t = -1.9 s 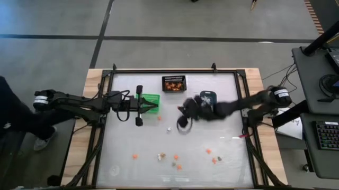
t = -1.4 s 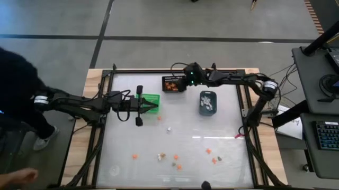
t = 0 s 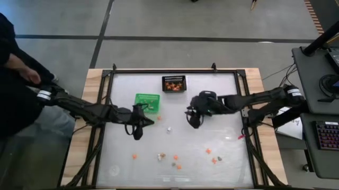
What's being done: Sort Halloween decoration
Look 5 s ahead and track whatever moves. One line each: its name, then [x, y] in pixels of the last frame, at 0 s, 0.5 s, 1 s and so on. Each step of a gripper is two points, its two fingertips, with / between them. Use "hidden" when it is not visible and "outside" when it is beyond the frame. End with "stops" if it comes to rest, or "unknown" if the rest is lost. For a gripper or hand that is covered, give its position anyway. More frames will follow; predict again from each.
white ghost decoration: [169, 130] [169, 130] [169, 130] hidden hidden hidden hidden hidden hidden [199, 104] [206, 102]
robot's left gripper: [154, 122]/[154, 122] [160, 132]/[160, 132] [168, 131]/[168, 131] [169, 127]/[171, 132] [168, 128]/[170, 133] [169, 130]/[170, 132] [170, 131]/[170, 131] [178, 126]/[178, 126] [188, 112]/[188, 112] [196, 105]/[196, 105] [202, 104]/[202, 105]
robot's right gripper: [185, 112]/[187, 109] [188, 122]/[189, 118] [188, 122]/[189, 118] [188, 122]/[189, 118] [188, 122]/[188, 118] [187, 122]/[188, 118] [187, 122]/[188, 118] [192, 123]/[192, 119] [200, 129]/[200, 125] stops

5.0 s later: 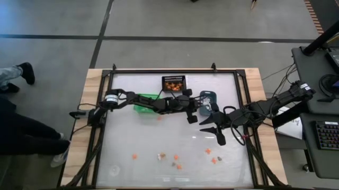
robot's left gripper: [202, 104]/[202, 105] [203, 105]/[203, 107] [201, 104]/[201, 108] [184, 108]/[184, 112] [174, 120]/[174, 124] stops
robot's right gripper: [200, 130]/[200, 125] [200, 130]/[199, 125] [199, 130]/[199, 126] [200, 135]/[200, 130] [208, 152]/[207, 148] [212, 154]/[210, 148] [211, 156]/[207, 148] [210, 155]/[206, 148] [208, 153]/[206, 149] stops

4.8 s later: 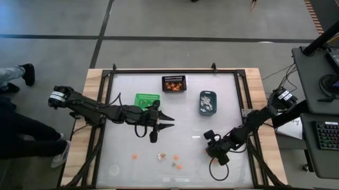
orange pumpkin decoration: [207, 151] hidden [206, 150] [206, 150] [205, 150] [204, 149] [201, 144] [198, 139] [193, 127] [179, 90] hidden
robot's left gripper: [174, 120]/[174, 124] [174, 120]/[174, 124] [175, 122]/[175, 126] [176, 123]/[176, 126] [177, 123]/[176, 126] [177, 122]/[176, 126] [177, 122]/[176, 126] [177, 122]/[177, 126] [176, 120]/[176, 124] [165, 114]/[165, 118] [159, 115]/[159, 119]
robot's right gripper: [207, 152]/[207, 150] [204, 151]/[203, 150] [205, 148]/[205, 148] [207, 149]/[207, 149] [207, 154]/[204, 147] [205, 154]/[203, 148] [205, 152]/[204, 150] [203, 150]/[203, 147] [190, 130]/[190, 128] [176, 88]/[177, 86] [173, 83]/[174, 82]

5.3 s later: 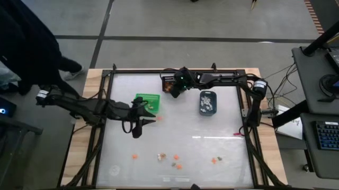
orange pumpkin decoration: [135, 156] [135, 156] [135, 156] [135, 156] hidden hidden hidden hidden hidden hidden [151, 131]
robot's left gripper: [156, 117]/[156, 120] [146, 126]/[147, 129] [139, 142]/[139, 146] [134, 155]/[135, 158] [133, 155]/[134, 161] [134, 154]/[135, 161] [134, 154]/[136, 161] [135, 156]/[135, 159] [135, 156]/[136, 159] [139, 152]/[139, 155] [151, 133]/[152, 136]
robot's right gripper: [172, 85]/[174, 83] [174, 98]/[176, 95] [173, 122]/[173, 119] [172, 129]/[172, 126] [171, 129]/[171, 126] [171, 129]/[171, 126] [171, 129]/[171, 126] [171, 129]/[171, 126] [171, 129]/[171, 126] [174, 131]/[174, 128] [183, 131]/[182, 128]

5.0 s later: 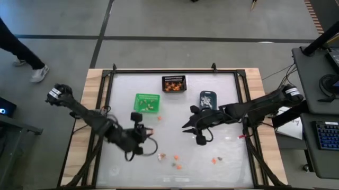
orange pumpkin decoration: [151, 131] [159, 113] [167, 94] [171, 83] stops
robot's left gripper: [152, 131]/[152, 134] [163, 107]/[162, 110] [170, 79]/[170, 82] [170, 79]/[171, 81] [170, 80]/[170, 83] [169, 80]/[170, 85] [174, 91]/[175, 96] [168, 103]/[168, 109] [159, 103]/[159, 109] stops
robot's right gripper: [183, 131]/[182, 128] [183, 130]/[183, 127] [183, 130]/[183, 127] [183, 128]/[182, 125] [183, 128]/[182, 125] [183, 128]/[182, 125] [182, 128]/[183, 126] [187, 131]/[187, 130] [198, 147]/[200, 146] [217, 154]/[218, 153] [220, 158]/[222, 154]

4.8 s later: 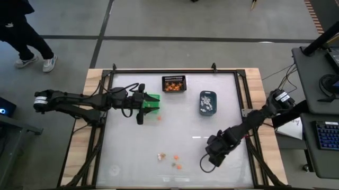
gray-green decoration: hidden hidden hidden hidden hidden [181, 126] [164, 105] [153, 97] [151, 99] [151, 102] [150, 104]
robot's left gripper: [160, 101]/[160, 107] [160, 102]/[160, 108] [160, 101]/[160, 107] [161, 101]/[161, 107] [162, 102]/[162, 108] [161, 98]/[161, 104] [154, 95]/[153, 102] [149, 95]/[149, 101] stops
robot's right gripper: [220, 158]/[222, 155] [219, 159]/[222, 154] [220, 161]/[222, 157] [221, 159]/[221, 158] [209, 147]/[209, 146] [181, 127]/[181, 126] [164, 106]/[164, 105] [153, 97]/[153, 96] [151, 98]/[151, 97] [153, 102]/[153, 101] [152, 104]/[154, 99]

